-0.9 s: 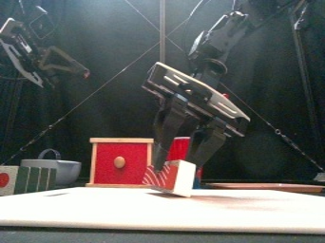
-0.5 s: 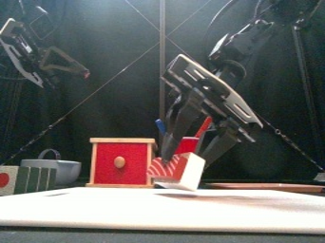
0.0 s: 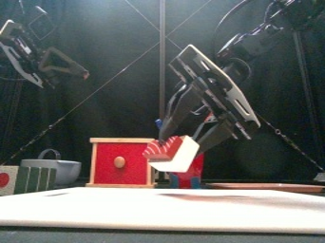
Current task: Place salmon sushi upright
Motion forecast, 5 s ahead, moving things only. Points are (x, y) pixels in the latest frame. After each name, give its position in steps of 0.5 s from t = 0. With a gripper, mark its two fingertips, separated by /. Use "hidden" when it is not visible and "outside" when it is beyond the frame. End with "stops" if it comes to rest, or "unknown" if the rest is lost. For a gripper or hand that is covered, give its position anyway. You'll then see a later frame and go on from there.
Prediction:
salmon sushi toy block: (171, 154) (161, 129) (160, 123) (160, 124) (160, 126) (160, 127) (160, 128) (160, 130) (158, 136) (168, 139) (166, 158)
left gripper: (87, 74)/(85, 78) (86, 78)/(93, 98) (106, 75)/(108, 101) (126, 84)/(120, 114) (145, 93)/(132, 128) (159, 104)/(143, 135) (162, 116)/(152, 136) (162, 117)/(152, 137) (163, 122)/(148, 142) (175, 125)/(156, 147) (175, 142)/(152, 163)
right gripper: (161, 143)/(189, 156) (154, 118)/(179, 133) (154, 113)/(176, 128) (154, 115)/(174, 129) (154, 117)/(173, 130) (154, 119)/(172, 131) (155, 120)/(173, 131) (155, 120)/(180, 144) (180, 111)/(204, 136) (215, 120)/(240, 146) (217, 124)/(242, 147)

